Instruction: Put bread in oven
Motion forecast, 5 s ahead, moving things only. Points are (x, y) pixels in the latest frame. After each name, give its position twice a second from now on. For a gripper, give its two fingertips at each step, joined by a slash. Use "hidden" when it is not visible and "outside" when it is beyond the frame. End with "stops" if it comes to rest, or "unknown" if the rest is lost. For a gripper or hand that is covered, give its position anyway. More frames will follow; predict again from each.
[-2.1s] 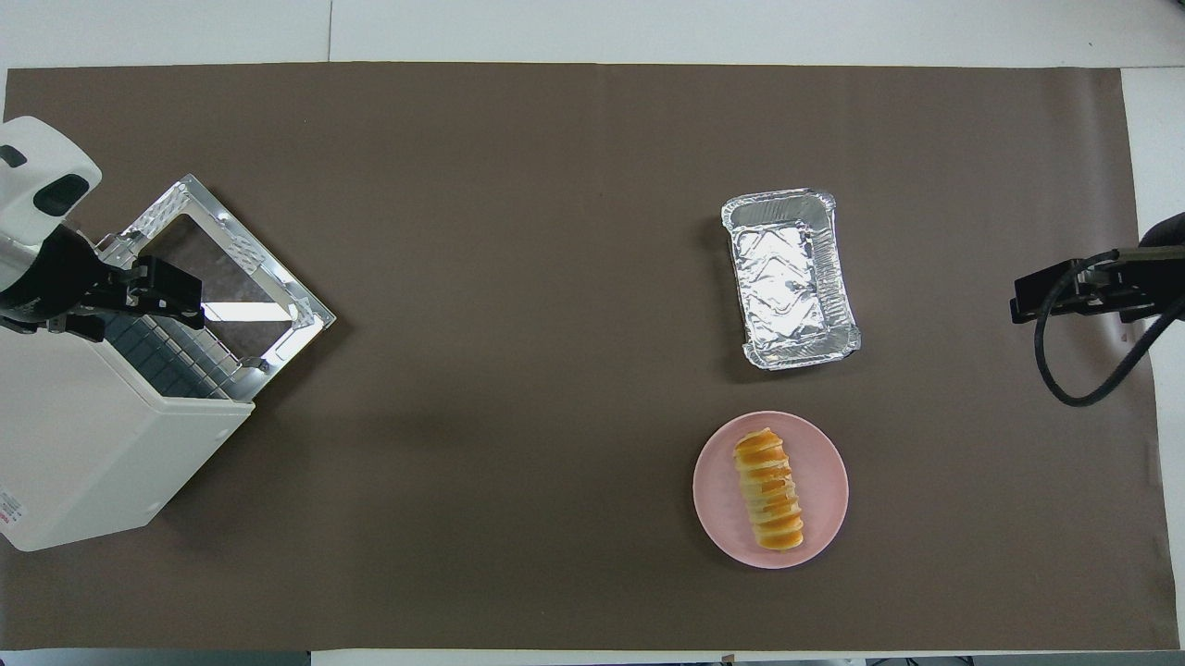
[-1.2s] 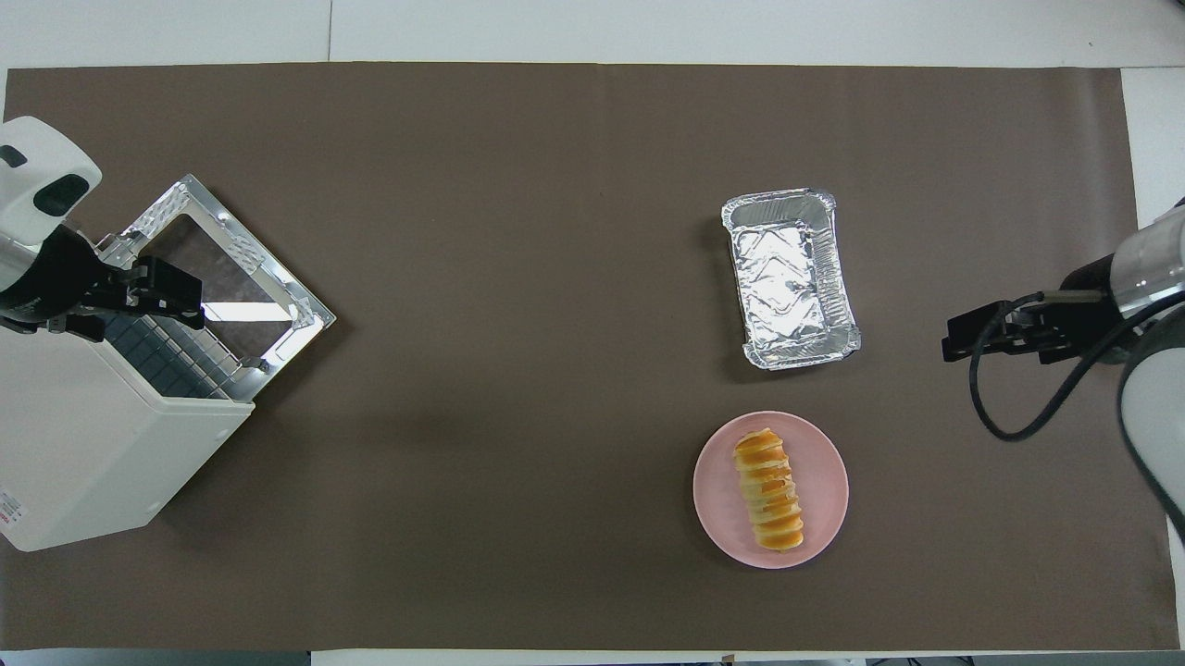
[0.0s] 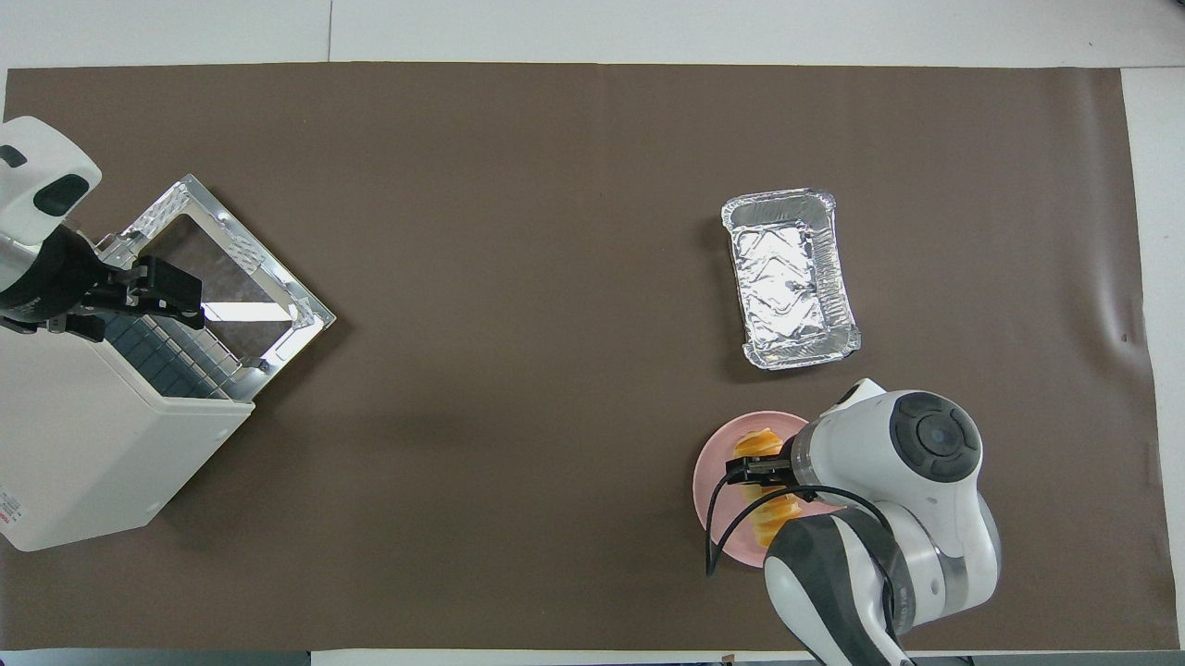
golden ridged bread roll: (768, 490) (768, 490) (773, 490) (813, 393) (818, 323) (801, 282) (774, 292) stops
robot's right gripper: (804, 475)/(743, 477) (787, 482)/(749, 484) (778, 489)/(768, 489) (825, 382)/(817, 381) (824, 266)/(817, 266) (793, 272)/(786, 272) (776, 286)/(770, 287) (785, 279)/(761, 281) (890, 256)/(825, 256) (872, 293)/(818, 293) (834, 296)/(832, 296)

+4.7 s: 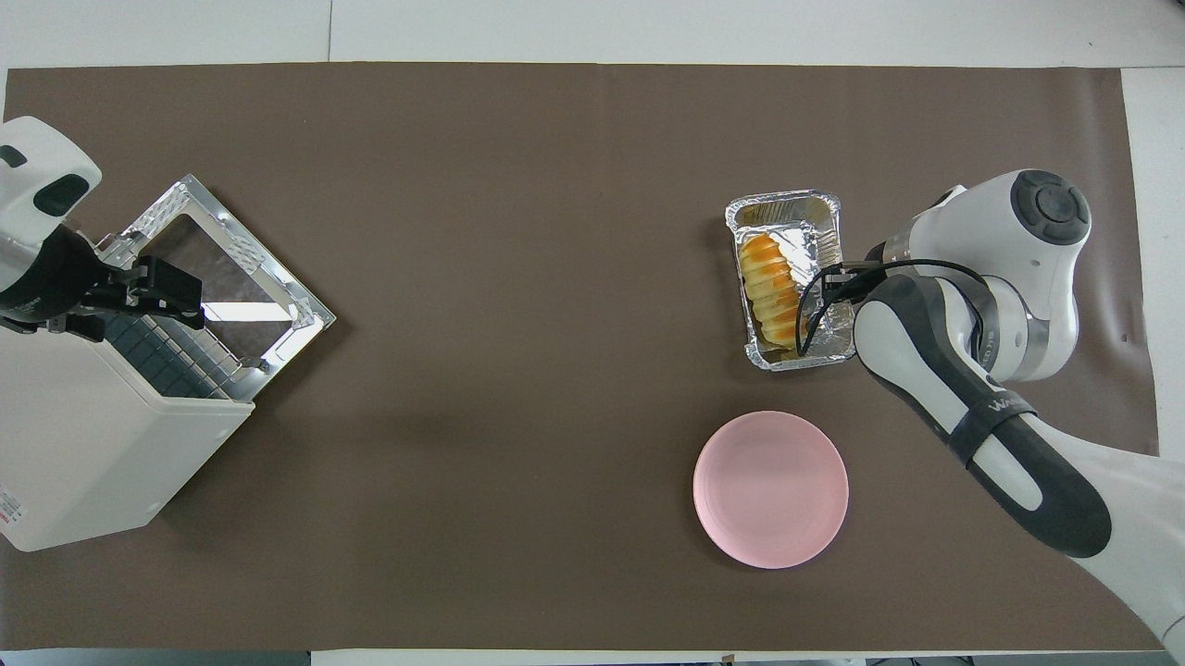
golden ridged bread roll: (770, 290) (767, 282) (594, 262) (492, 269) (466, 281) (470, 285) (470, 285) (470, 285) (470, 285) (470, 285) hidden
aluminium foil tray: (792, 279) (787, 270) (610, 251) (505, 259) (476, 272) stops
robot's left gripper: (193, 317)/(98, 330) (193, 317)/(98, 330) (193, 317)/(98, 330) (193, 317)/(98, 330) (193, 317)/(98, 330) (193, 317)/(98, 330) (193, 317)/(98, 330) (206, 303)/(112, 315) (361, 275)/(274, 285) (482, 257)/(406, 268) (554, 285)/(485, 292)
robot's right gripper: (854, 298)/(827, 298) (818, 276)/(817, 276) (659, 266)/(658, 266) (528, 290)/(527, 290) (537, 298)/(522, 296) (596, 280)/(535, 273) (754, 221)/(676, 219) (969, 253)/(880, 263) (1070, 295)/(970, 297) (1089, 297)/(991, 296) (1098, 291)/(1001, 288)

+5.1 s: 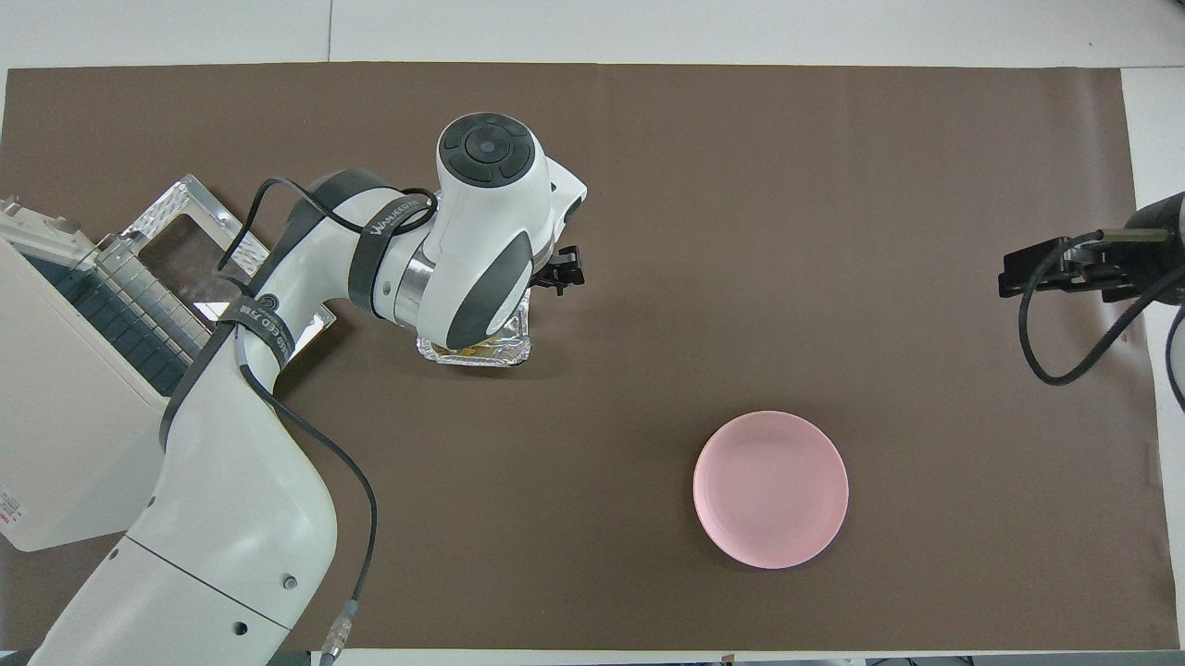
golden ridged bread roll: hidden hidden hidden hidden hidden (211, 274) (142, 313) (132, 334) (126, 342) stops
aluminium foil tray: (480, 278) (480, 278) (478, 278) (445, 275) (326, 256) (211, 265) (142, 303) (132, 318) (122, 324) stops
robot's left gripper: (555, 284)/(487, 292) (555, 284)/(499, 292) (541, 303)/(525, 305) (506, 288)/(504, 288) (336, 223)/(335, 224) (245, 245)/(244, 246) (196, 278)/(195, 279) (191, 311)/(190, 312) (177, 319)/(175, 320) (169, 322)/(165, 325) (196, 279)/(133, 317)
robot's right gripper: (1103, 291)/(1005, 287) (1112, 290)/(1015, 284) (1122, 291)/(1025, 284) (1125, 292)/(1027, 288) (1126, 291)/(1028, 291) stops

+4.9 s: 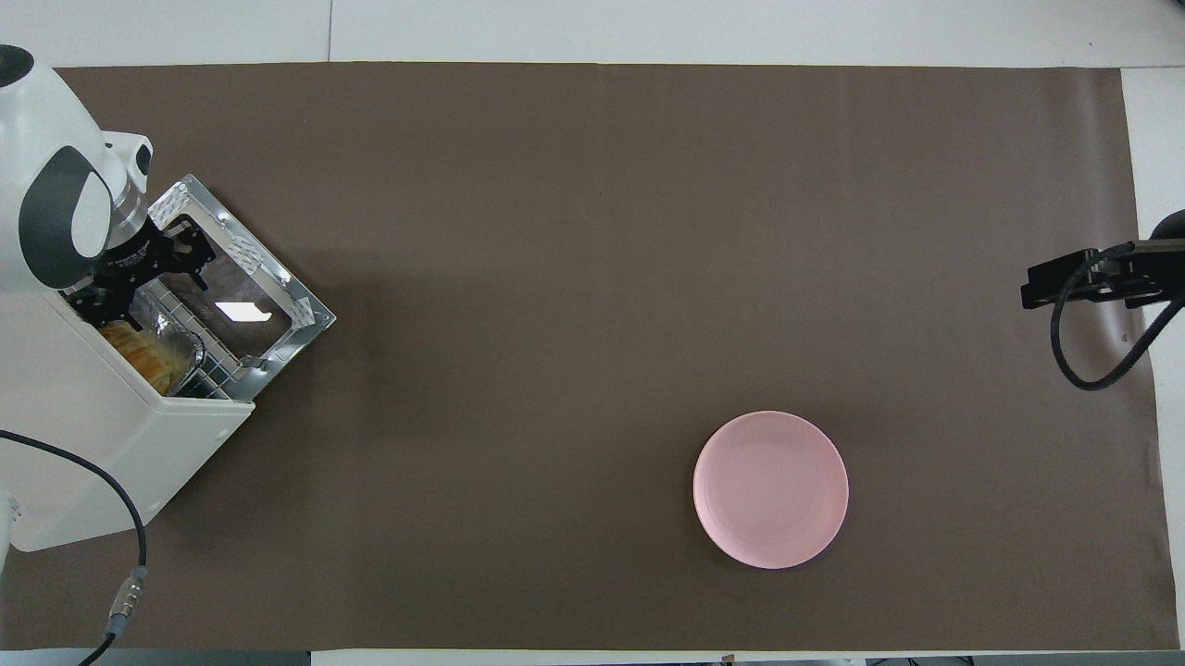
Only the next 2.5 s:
robot's left gripper: (194, 287)/(137, 323) (165, 245)/(77, 276) (82, 330)/outside (100, 348)/outside (94, 348)/outside (91, 337)/outside

